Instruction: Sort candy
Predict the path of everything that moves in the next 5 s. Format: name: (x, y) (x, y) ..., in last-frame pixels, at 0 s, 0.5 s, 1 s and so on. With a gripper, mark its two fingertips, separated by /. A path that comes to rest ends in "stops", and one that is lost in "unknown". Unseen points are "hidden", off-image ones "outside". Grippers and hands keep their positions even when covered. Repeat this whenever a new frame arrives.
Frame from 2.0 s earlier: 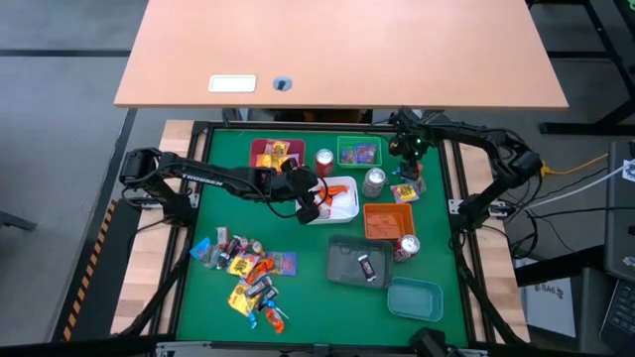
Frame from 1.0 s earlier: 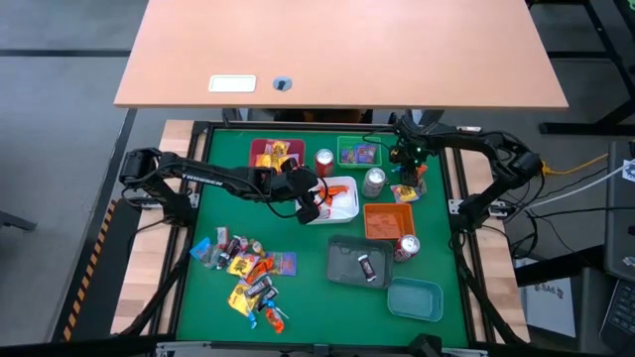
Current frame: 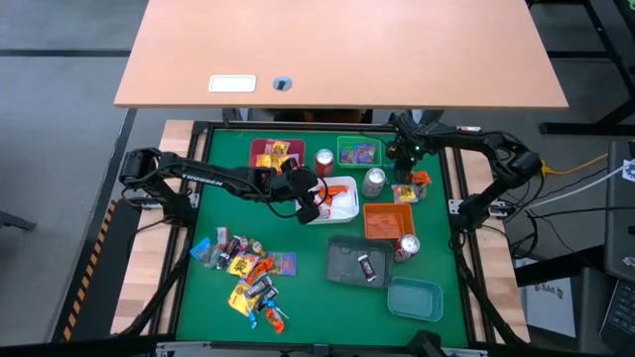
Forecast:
blue lollipop: hidden (393, 159) (388, 177) (385, 194) (384, 206) (384, 211) (382, 219) stops
robot's right gripper: (394, 170)/(395, 168) (399, 163)/(400, 160) (399, 168)/(400, 166) (391, 202)/(391, 199) (394, 214)/(394, 211) (394, 216)/(394, 212) (393, 205)/(396, 194) (394, 180)/(398, 170) (392, 182)/(395, 172) (386, 185)/(389, 175) (385, 183)/(387, 173)

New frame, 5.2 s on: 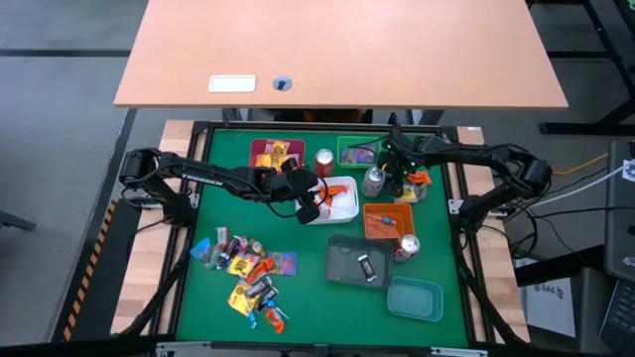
red wrapped candy: hidden hidden hidden hidden hidden hidden hidden (396, 163) (390, 180) (388, 224) (400, 269)
robot's right gripper: (386, 184)/(388, 174) (387, 186)/(389, 177) (386, 185)/(388, 176) (384, 183)/(387, 174) (385, 182)/(386, 180) (386, 181)/(386, 181) (394, 174)/(394, 174) (404, 170)/(404, 170) (394, 185)/(394, 185) (393, 233)/(393, 233) (411, 279)/(411, 278)

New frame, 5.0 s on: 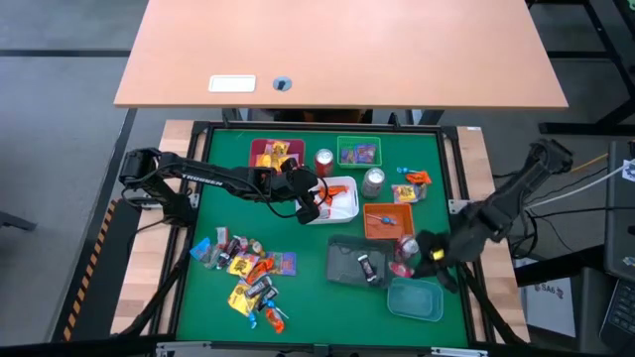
red wrapped candy: (400, 269) (412, 295) (413, 301) stops
robot's left gripper: (317, 185)/(320, 191) (317, 185)/(320, 191) (317, 185)/(320, 191) (317, 185)/(320, 191) (314, 187)/(316, 195) (293, 190)/(295, 197) stops
robot's right gripper: (411, 279)/(411, 278) (425, 303)/(425, 303) (427, 306)/(427, 303) (430, 303)/(430, 295) (412, 260)/(412, 252) (401, 191)/(405, 183) (403, 154)/(408, 147) (400, 157)/(405, 150) (402, 162)/(407, 155) (403, 165)/(409, 155) (401, 169)/(406, 159)

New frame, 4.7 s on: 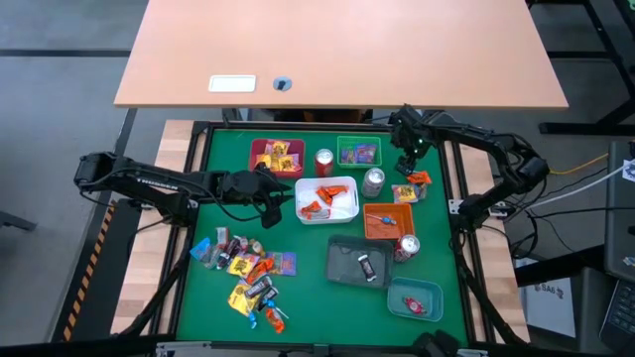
blue lollipop: (405, 171) (405, 171) (405, 171) (410, 169) (423, 159) hidden (377, 199) (378, 210) (380, 222) stops
robot's right gripper: (402, 166)/(408, 156) (401, 173)/(406, 163) (403, 174)/(408, 166) (405, 170)/(407, 168) (416, 163)/(417, 160) (398, 178)/(399, 175) (392, 215)/(393, 210) (389, 220)/(389, 216) (391, 223)/(392, 212) (395, 190)/(397, 180) (407, 181)/(413, 173)

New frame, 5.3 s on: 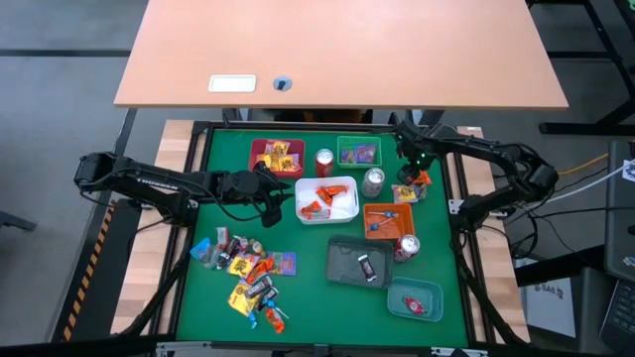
orange wrapped candy: (419, 178) (419, 178) (419, 178) (419, 179) (419, 180) (415, 171) (410, 160) (377, 161) (341, 180) (338, 195) (341, 206)
robot's left gripper: (292, 188)/(294, 195) (292, 188)/(294, 195) (292, 188)/(294, 195) (292, 188)/(294, 195) (292, 188)/(294, 195) (292, 188)/(294, 195) (292, 188)/(294, 195) (292, 188)/(294, 195) (292, 189)/(294, 196) (292, 189)/(294, 196) (284, 219)/(283, 230)
robot's right gripper: (410, 174)/(417, 167) (420, 179)/(426, 170) (413, 181)/(419, 173) (412, 184)/(417, 176) (413, 183)/(415, 179) (413, 179)/(415, 177) (407, 162)/(408, 160) (378, 161)/(379, 159) (338, 181)/(339, 177) (330, 187)/(330, 182) (331, 191)/(332, 178)

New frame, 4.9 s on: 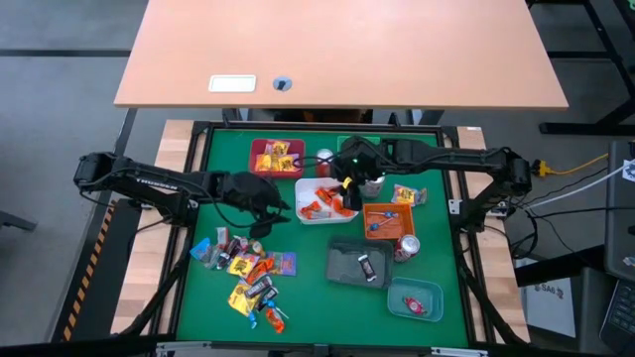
gold and green wrapped candy: (257, 247) (257, 247) (257, 247) (257, 247) (268, 237) (280, 228) (293, 210) (299, 187) (300, 180) stops
robot's left gripper: (290, 211)/(289, 222) (263, 233)/(259, 245) (258, 241)/(252, 252) (260, 241)/(255, 253) (262, 244)/(258, 252) (271, 239)/(269, 245) (295, 207)/(297, 212) (300, 186)/(302, 192) (301, 180)/(303, 185) stops
robot's right gripper: (331, 191)/(331, 178) (330, 192)/(332, 178) (330, 192)/(332, 178) (330, 192)/(332, 178) (330, 192)/(331, 178) (330, 192)/(331, 178) (319, 193)/(320, 180) (309, 185)/(313, 174) (300, 183)/(306, 174) (296, 184)/(301, 176) (297, 181)/(299, 178)

